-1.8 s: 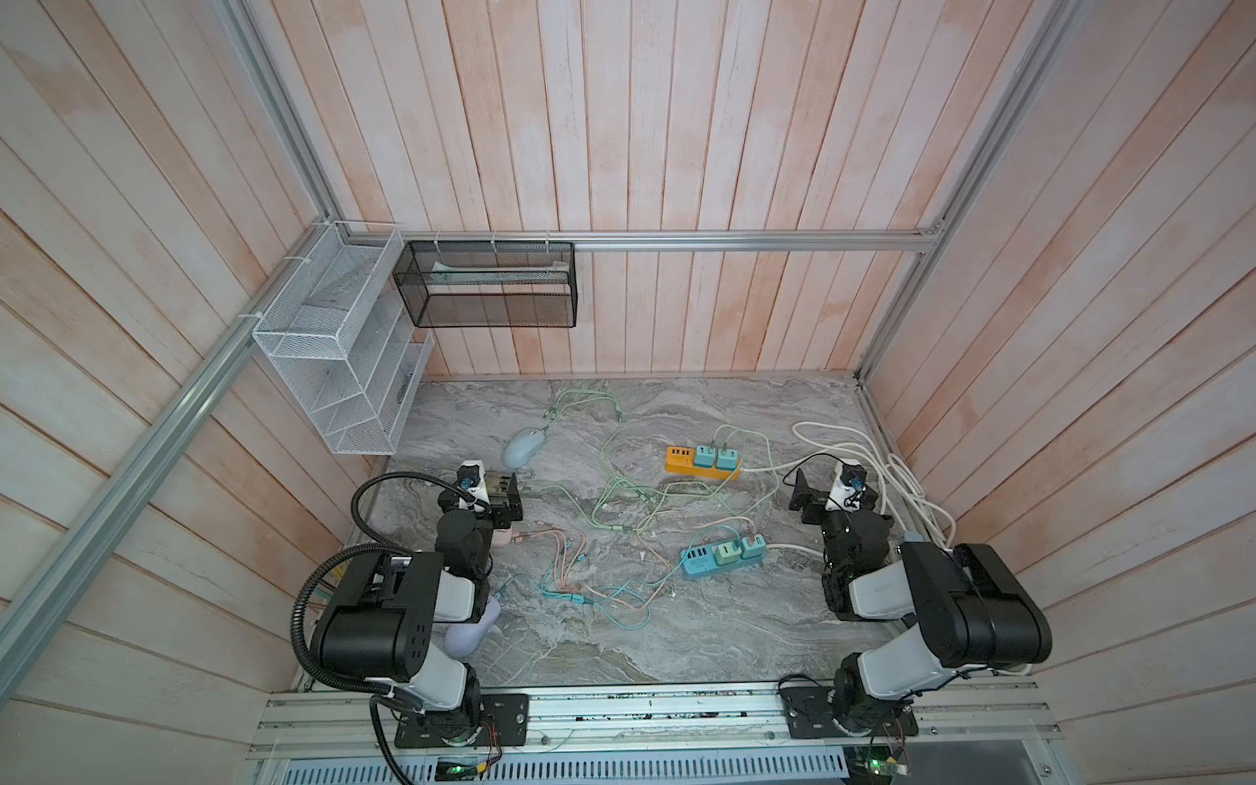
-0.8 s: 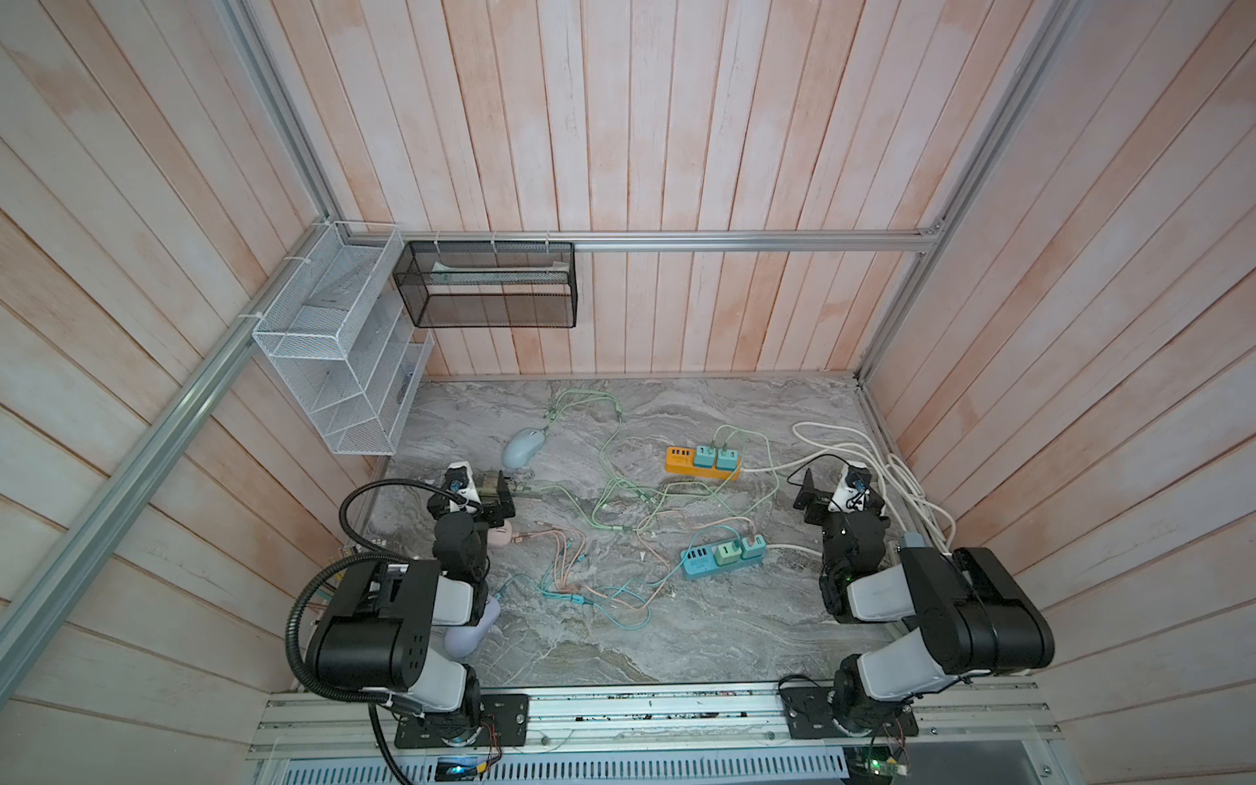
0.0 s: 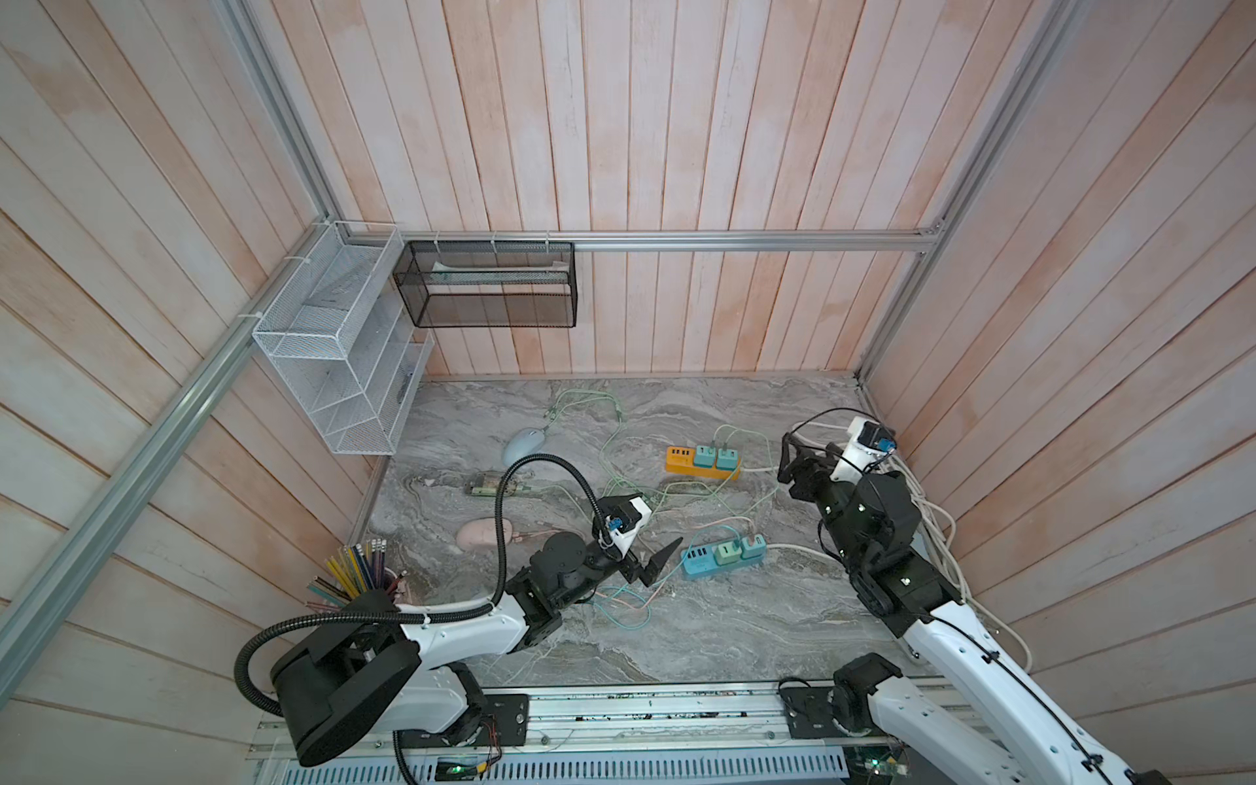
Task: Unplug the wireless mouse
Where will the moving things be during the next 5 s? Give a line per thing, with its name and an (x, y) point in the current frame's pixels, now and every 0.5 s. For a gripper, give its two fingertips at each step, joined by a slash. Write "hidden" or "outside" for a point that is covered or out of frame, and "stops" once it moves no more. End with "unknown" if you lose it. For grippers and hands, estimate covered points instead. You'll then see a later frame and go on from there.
robot's left gripper: (643, 496)/(680, 538) (686, 522)/(700, 546) (686, 543)/(698, 580) (694, 537)/(707, 576) (690, 545)/(701, 576) (692, 550)/(700, 573) (692, 550)/(700, 572) (692, 549)/(700, 572) (693, 550)/(701, 572) (682, 534)/(696, 570) (669, 535)/(680, 574)
robot's right gripper: (787, 436)/(826, 445) (734, 552)/(756, 556) (721, 564)/(752, 565) (728, 555)/(760, 556) (727, 557)/(757, 558) (722, 553)/(749, 553) (717, 547)/(740, 546) (719, 542)/(737, 541) (723, 534)/(742, 534) (721, 549)/(738, 546) (717, 538)/(733, 534)

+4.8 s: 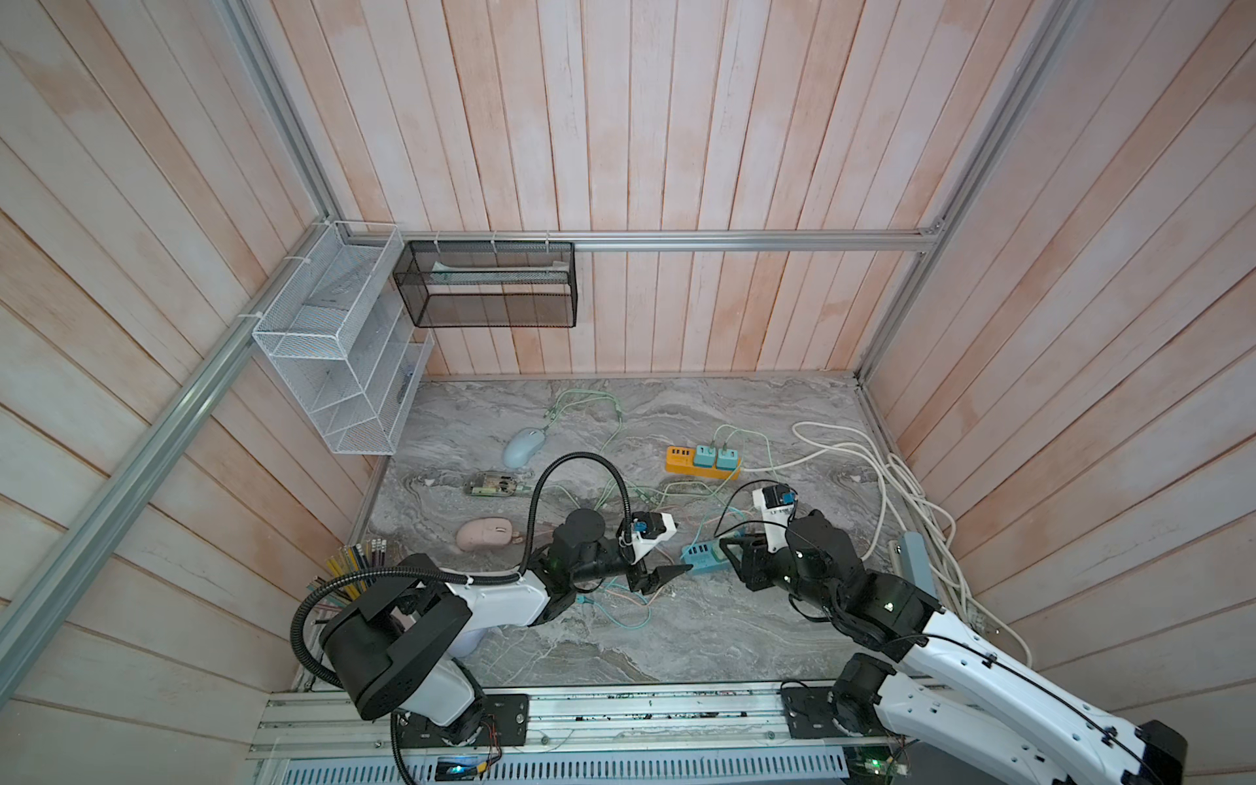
green charger plug: (730, 549) (703, 548) (682, 544) (678, 540) (681, 540) (688, 538) (692, 533) (676, 519) (653, 458) (672, 480) (691, 503)
robot's left gripper: (677, 527)/(691, 565) (673, 539)/(679, 575) (676, 523)/(688, 555) (680, 536)/(685, 549) (680, 539)/(685, 552) (683, 536)/(688, 549) (689, 534)/(693, 547) (658, 520)/(665, 531) (656, 456)/(665, 461) (700, 496)/(708, 504) (690, 501)/(705, 513)
robot's right gripper: (723, 542)/(740, 539) (703, 538)/(717, 535) (682, 538)/(693, 536) (682, 538)/(695, 537) (702, 525)/(709, 524) (714, 520)/(715, 520) (740, 501)/(742, 501) (752, 493)/(753, 493) (758, 509)/(759, 509) (764, 520)/(765, 520) (762, 524)/(763, 523)

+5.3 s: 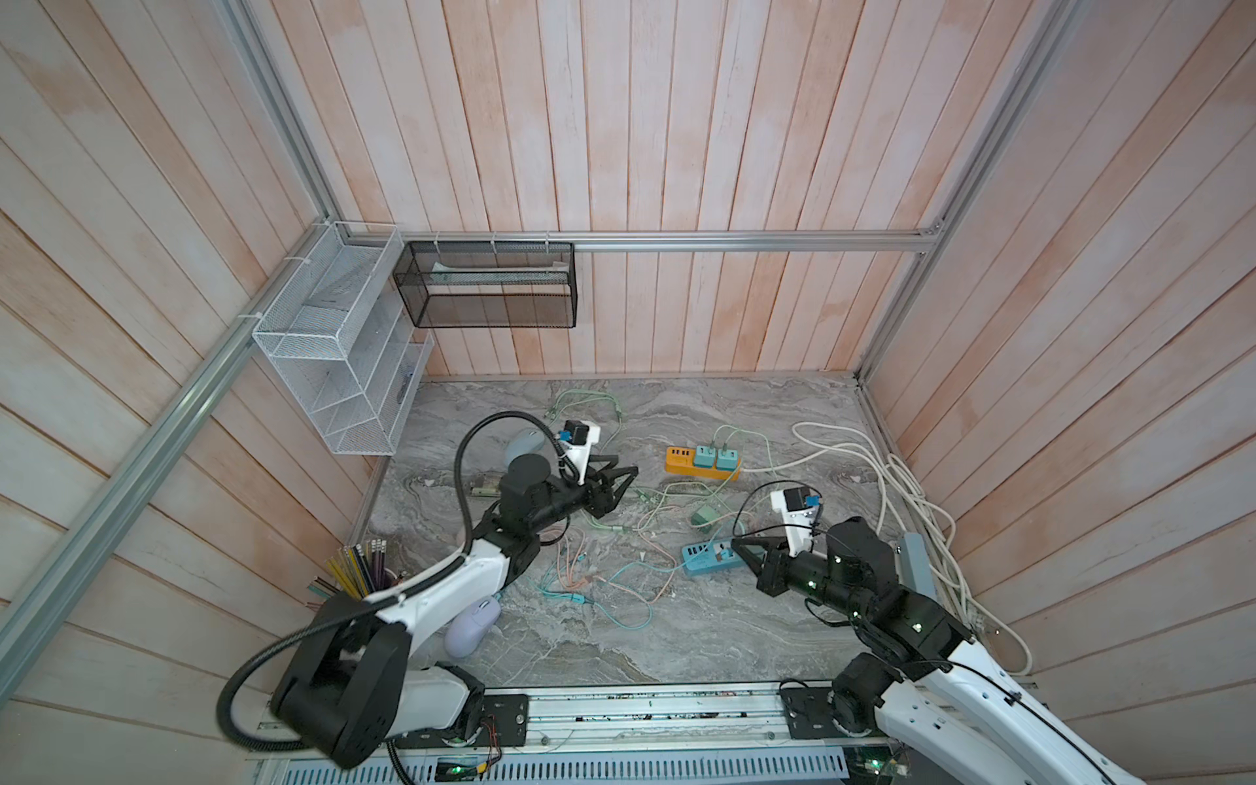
lavender wireless mouse: (471, 626) hidden hidden (471, 626) (474, 626) (546, 620) (610, 606) (661, 554) (641, 542) (626, 540) (626, 543)
teal charging cable: (577, 593) (577, 593) (577, 593) (577, 593) (582, 597) (632, 594) (659, 583) (674, 528) (653, 511) (644, 507) (662, 494)
robot's left gripper: (619, 460)/(637, 471) (558, 515)/(579, 526) (547, 524)/(568, 533) (542, 524)/(565, 535) (537, 523)/(560, 534) (539, 521)/(562, 532) (559, 524)/(579, 539) (616, 562)/(630, 597) (626, 537)/(647, 570) (626, 524)/(648, 556) (628, 529)/(648, 560)
robot's right gripper: (732, 542)/(733, 542) (624, 595)/(625, 594) (588, 649)/(589, 648) (577, 614)/(590, 597) (585, 610)/(586, 609) (644, 606)/(645, 604) (679, 582)/(680, 580) (696, 521)/(697, 519) (673, 503)/(674, 501) (666, 499)/(667, 497) (683, 481)/(684, 479)

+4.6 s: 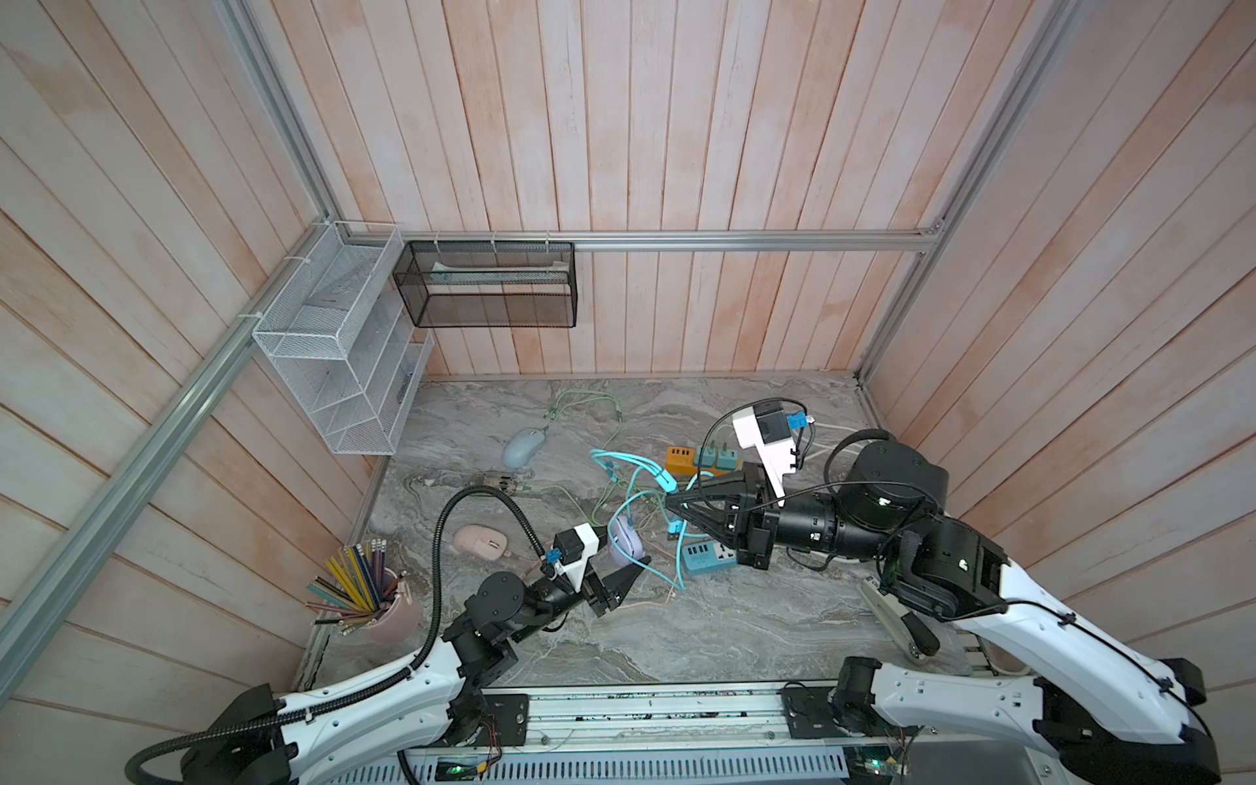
teal charging cable: (644, 506) (667, 491) (628, 520) (620, 525) (622, 523) (642, 512) (634, 526) (630, 530) (632, 517) (642, 510) (655, 504)
robot's right gripper: (667, 500)/(667, 497) (683, 476)/(685, 474) (640, 515)/(646, 508) (632, 525)/(637, 517) (633, 521)/(635, 519) (663, 508)/(664, 507) (651, 526)/(653, 525) (636, 534)/(642, 528) (638, 522)/(639, 520) (652, 510)/(653, 509) (663, 505)/(665, 504)

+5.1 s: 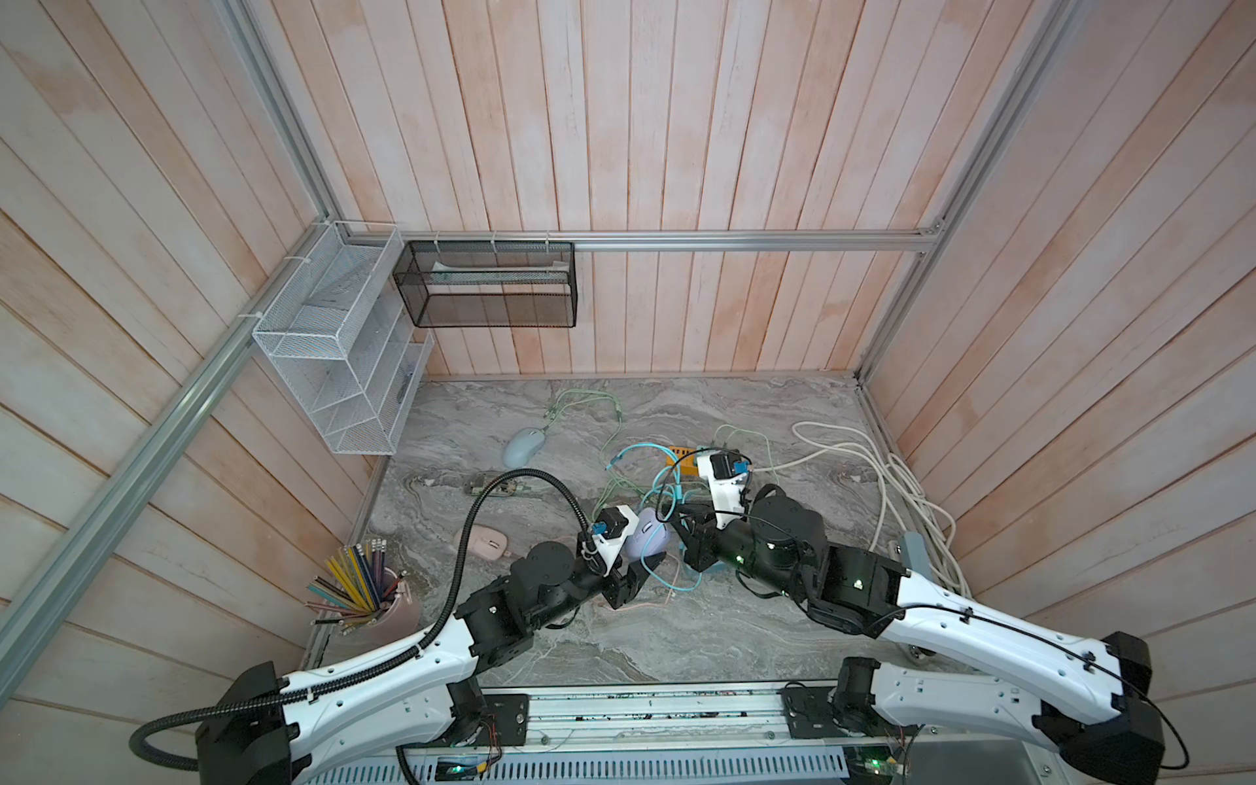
lavender wireless mouse: (646, 536) (650, 532) (655, 525) (644, 519) (621, 544) (612, 534) (612, 512) stops
teal charging cable: (657, 502) (666, 497) (674, 491) (680, 450) (771, 352) (826, 380) (785, 381) (766, 385) (761, 398) stops
robot's left gripper: (638, 528)/(661, 552) (642, 526)/(664, 551) (645, 518)/(667, 544) (642, 509)/(665, 533) (605, 550)/(628, 570) (600, 537)/(624, 553) (599, 509)/(623, 525) stops
robot's right gripper: (666, 505)/(668, 504) (674, 501)/(676, 501) (682, 492)/(684, 491) (681, 475)/(683, 474) (784, 342)/(786, 341) (832, 400)/(833, 401) (776, 375)/(777, 376) (759, 385)/(764, 392) (774, 380)/(789, 392) (770, 357)/(792, 370) (773, 372)/(794, 384)

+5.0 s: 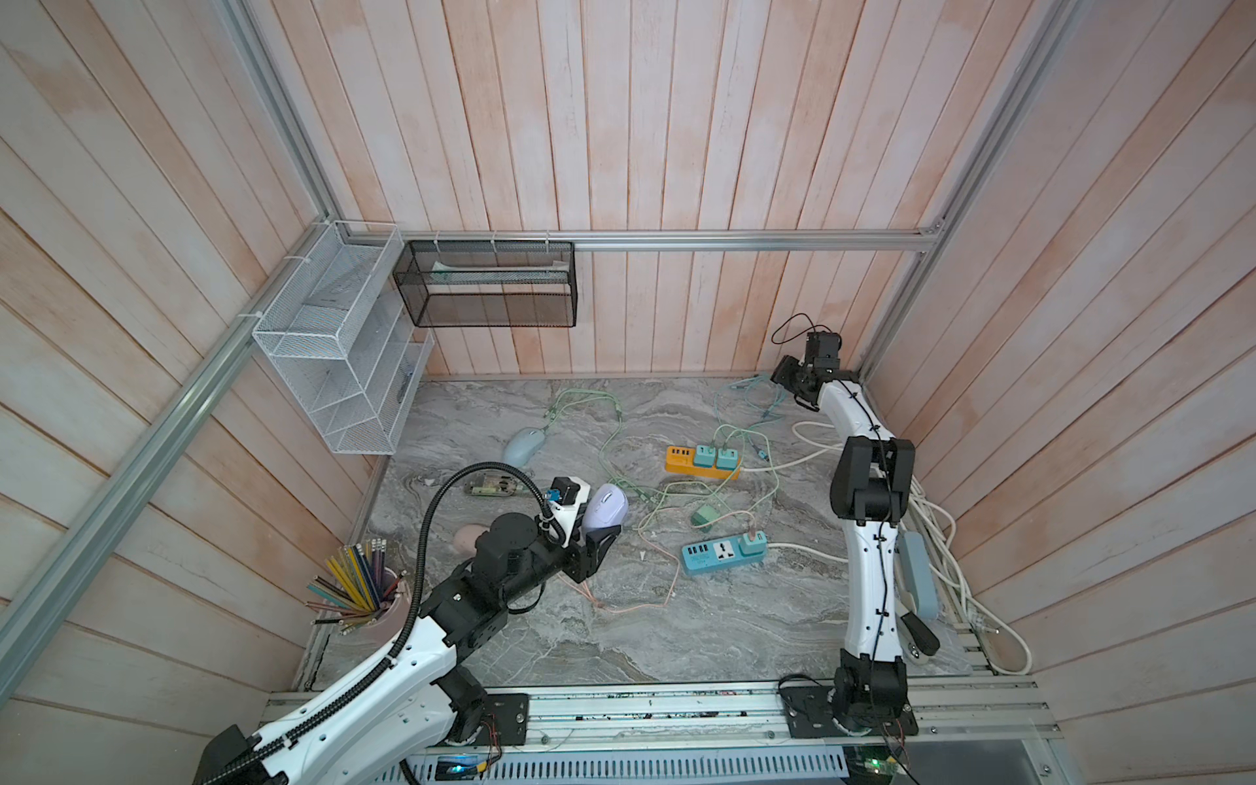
lavender wireless mouse: (605, 510) (605, 510) (601, 512) (600, 512) (599, 511) (564, 553) (537, 614) (549, 626) stops
teal charging cable: (760, 402) (760, 402) (769, 405) (763, 425) (761, 437) stops
robot's left gripper: (594, 511)/(618, 528) (593, 512)/(617, 529) (591, 513)/(614, 530) (591, 514)/(614, 531) (591, 514)/(614, 531) (553, 553)/(575, 546) (527, 629)/(548, 610) (523, 641)/(558, 616) (577, 549)/(618, 552) (650, 521)/(680, 551) (697, 548)/(719, 591)
robot's right gripper: (773, 370)/(793, 382) (769, 393)/(779, 399) (783, 396)/(785, 397) (779, 424)/(783, 426) (786, 427)/(803, 436) (775, 457)/(794, 462) (764, 486)/(784, 489) (759, 497)/(781, 498) (750, 512)/(774, 513) (743, 536)/(768, 538) (746, 541)/(769, 541)

